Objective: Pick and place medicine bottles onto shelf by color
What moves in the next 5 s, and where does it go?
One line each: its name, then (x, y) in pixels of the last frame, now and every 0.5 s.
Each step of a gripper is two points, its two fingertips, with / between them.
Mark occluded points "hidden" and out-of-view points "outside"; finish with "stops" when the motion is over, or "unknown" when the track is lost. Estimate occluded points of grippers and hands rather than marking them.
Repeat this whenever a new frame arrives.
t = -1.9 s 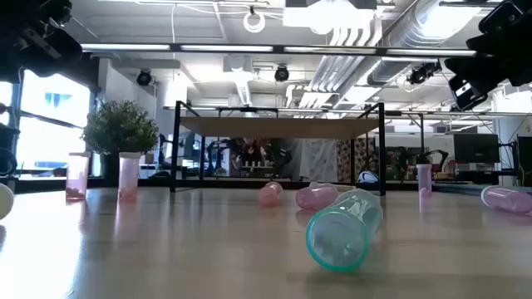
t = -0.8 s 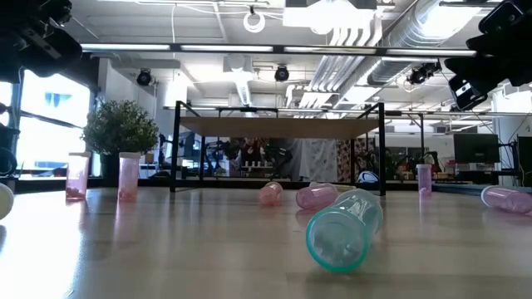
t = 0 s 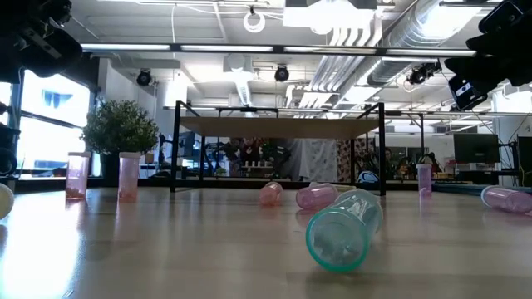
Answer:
robot's right gripper: (467, 50)/(447, 67) (467, 50)/(447, 66) (451, 54)/(436, 69) (417, 55)/(415, 72) (425, 41)/(426, 56) (444, 17)/(450, 29) outside outside (403, 22)/(412, 25) (429, 58)/(442, 60) (426, 114)/(440, 117)

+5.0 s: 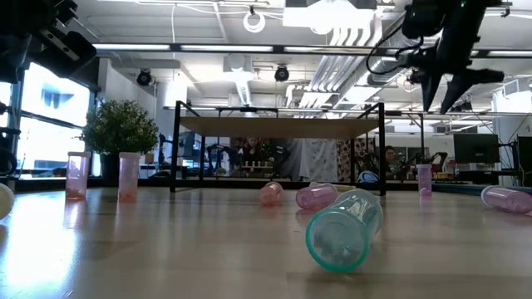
purple medicine bottle: (425, 179) (425, 179) (425, 179) (425, 179) (428, 179) (430, 178) (427, 167) (400, 115) (372, 62) (344, 28) (330, 14)
robot's left gripper: outside outside outside outside outside outside outside outside (126, 15)/(126, 15) (136, 24)/(136, 24) (137, 29)/(137, 29)
robot's right gripper: (426, 114)/(440, 117) (420, 136)/(434, 139) (415, 148)/(434, 151) (417, 162)/(437, 163) (415, 170)/(435, 171) (422, 173)/(435, 173) (426, 163)/(438, 163) (405, 103)/(416, 103) (371, 49)/(379, 53) (344, 18)/(351, 25) (331, 2)/(336, 9)

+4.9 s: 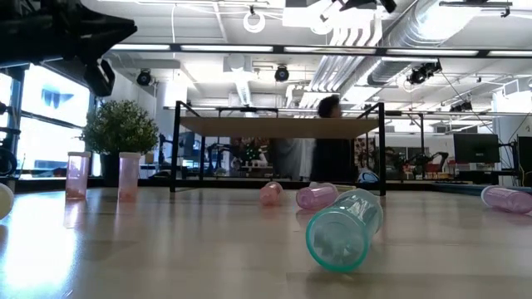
purple medicine bottle: (330, 12) (332, 25) (336, 51) (334, 58) (321, 37) (311, 17) (302, 3) (290, 0) hidden hidden hidden
robot's left gripper: (136, 27)/(136, 27) (137, 33)/(137, 33) (138, 39)/(138, 39) (147, 58)/(145, 46) outside outside outside (283, 8)/outside (288, 8)/outside outside outside
robot's right gripper: (333, 3)/(338, 10) (326, 28)/(331, 34) (342, 65)/(348, 69) (336, 54)/(342, 60) (317, 25)/(322, 35) (316, 4)/(320, 17) outside/(313, 3) outside outside outside outside

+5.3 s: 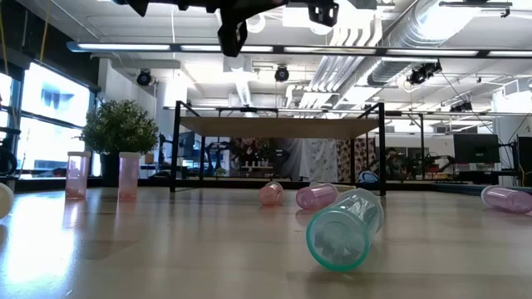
robot's left gripper: outside outside outside outside outside outside outside (277, 1)/outside outside outside outside
robot's right gripper: outside/(291, 1) outside outside outside outside outside outside outside outside (306, 28)/(312, 32) (300, 57)/(306, 61)

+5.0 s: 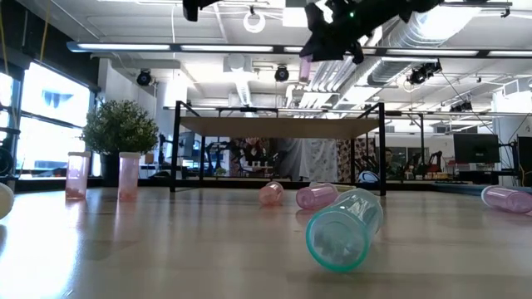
purple medicine bottle: (305, 67) (303, 84) (301, 102) (299, 115) stops
robot's left gripper: outside outside outside outside outside (235, 4)/outside (234, 7)/outside (205, 32)/(205, 22) (155, 67)/(148, 54) (139, 109)/(131, 101) (136, 146)/(128, 144)
robot's right gripper: (300, 57)/(306, 61) (297, 87)/(303, 89) (289, 102)/(294, 104) (292, 107)/(297, 108) (291, 108)/(299, 110) (291, 106)/(299, 109) (290, 101)/(299, 103) (285, 76)/(293, 80) (289, 57)/(298, 61) (292, 50)/(300, 54) (292, 50)/(300, 54)

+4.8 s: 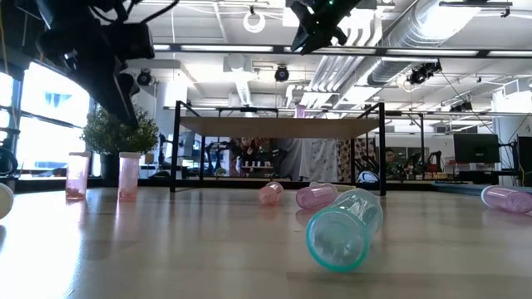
pink medicine bottle: (128, 176) (128, 176) (128, 175) (131, 167) (160, 131) (207, 77) (216, 72) (216, 87) (217, 103) (216, 112) (216, 112)
robot's left gripper: (137, 132)/(128, 127) (143, 158)/(136, 158) (138, 171)/(133, 173) (135, 172)/(132, 173) (172, 124)/(171, 121) (217, 66)/(219, 63) (219, 66)/(221, 65) (219, 90)/(222, 89) (217, 106)/(221, 105) (216, 110)/(220, 110) (217, 110)/(221, 110)
robot's right gripper: (292, 50)/(300, 54) (292, 50)/(300, 54) (292, 50)/(300, 54) (292, 51)/(301, 54) (292, 51)/(301, 55) (295, 56)/(304, 59) (295, 56)/(304, 60) (299, 59)/(308, 63) stops

